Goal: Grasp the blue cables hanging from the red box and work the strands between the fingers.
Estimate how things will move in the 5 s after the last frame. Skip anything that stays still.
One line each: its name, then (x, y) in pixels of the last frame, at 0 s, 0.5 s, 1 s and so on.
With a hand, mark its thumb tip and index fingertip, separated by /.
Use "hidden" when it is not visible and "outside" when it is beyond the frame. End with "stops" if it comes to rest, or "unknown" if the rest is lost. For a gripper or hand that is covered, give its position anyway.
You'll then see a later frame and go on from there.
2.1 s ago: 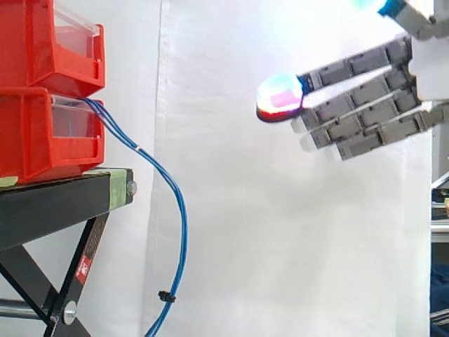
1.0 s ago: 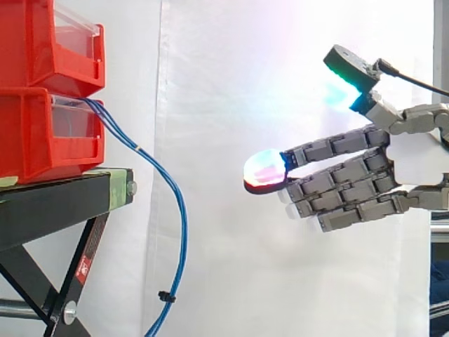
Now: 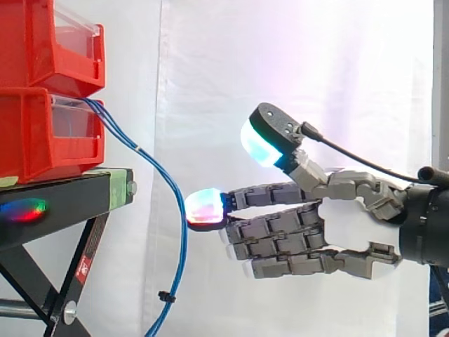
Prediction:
five-fingered robot hand: (244, 134)/(187, 207) (227, 125)/(180, 194) (216, 126)/(172, 196) (177, 144)/(140, 211) (164, 150)/(129, 218) (150, 157)/(118, 225) (142, 155)/(111, 225) (139, 149)/(107, 222) (135, 142)/(103, 218) (135, 125)/(101, 207) (135, 124)/(103, 207)

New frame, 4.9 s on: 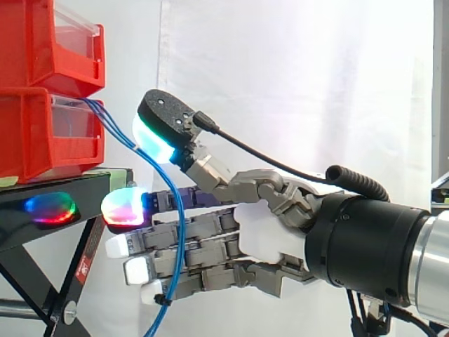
blue cable bundle: (180, 205) (196, 204) (213, 203) (215, 202) (213, 202) (212, 202) (209, 204) (205, 205) stops
five-fingered robot hand: (135, 124)/(103, 206) (135, 126)/(105, 209) (134, 128)/(105, 213) (134, 128)/(105, 217) (134, 129)/(102, 223) (134, 134)/(93, 233) (129, 142)/(92, 241) (124, 149)/(92, 248) (120, 156)/(91, 254) stops

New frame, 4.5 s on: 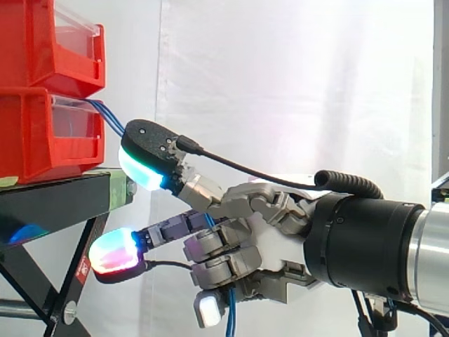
blue cable bundle: (203, 206) (203, 206) (203, 206) (203, 206) (203, 206) (203, 206) (204, 206) (206, 205) (213, 200) (229, 191) (251, 182)
five-fingered robot hand: (120, 156)/(91, 254) (120, 156)/(91, 254) (120, 156)/(91, 254) (120, 156)/(91, 254) (120, 156)/(92, 254) (120, 156)/(92, 254) (121, 155)/(93, 252) (122, 151)/(95, 249) (129, 142)/(101, 239) (144, 124)/(117, 218) (161, 92)/(133, 181)

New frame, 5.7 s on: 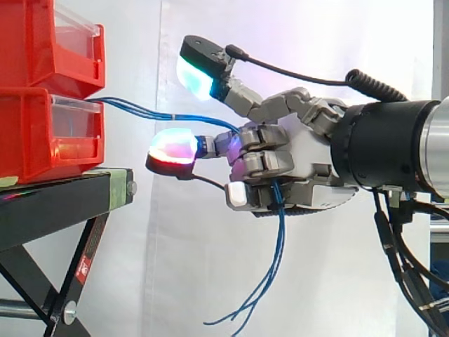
blue cable bundle: (272, 174) (277, 167) (277, 168) (277, 168) (276, 167) (275, 166) (274, 162) stops
five-fingered robot hand: (177, 67)/(153, 141) (173, 60)/(157, 119) (166, 69)/(157, 119) (162, 77)/(157, 119) (159, 85)/(157, 120) (155, 89)/(155, 119) (150, 87)/(150, 115) (149, 86)/(148, 113) (148, 84)/(148, 113) (147, 83)/(148, 112) (147, 92)/(147, 116)

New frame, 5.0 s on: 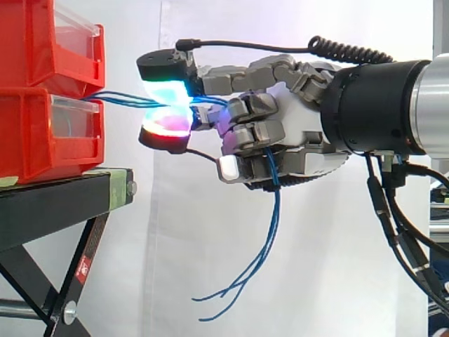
blue cable bundle: (272, 161) (272, 162) (273, 163) (276, 164) (278, 164) (277, 162) (274, 159) (272, 156) (277, 155) stops
five-fingered robot hand: (147, 92)/(147, 116) (147, 92)/(147, 115) (147, 93)/(147, 115) (150, 93)/(148, 115) (152, 94)/(149, 115) (152, 88)/(149, 112) (151, 80)/(150, 108) (149, 72)/(150, 104) (148, 62)/(158, 96) (144, 60)/(162, 94) (141, 74)/(159, 99)

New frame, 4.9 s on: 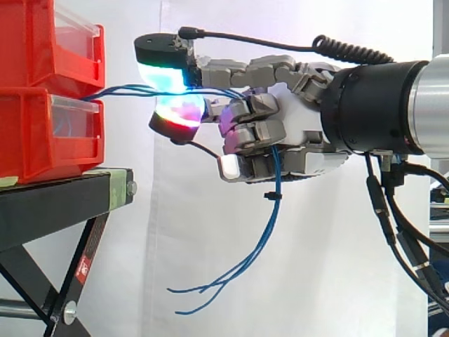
blue cable bundle: (276, 154) (274, 150) (271, 142) (268, 139) (266, 138) (265, 137) (267, 140) (272, 146) (274, 150) stops
five-fingered robot hand: (141, 74)/(160, 100) (141, 71)/(157, 95) (152, 76)/(151, 97) (151, 76)/(146, 96) (145, 64)/(143, 88) (143, 54)/(144, 85) (143, 57)/(145, 88) (144, 71)/(148, 96) (145, 79)/(149, 100) stops

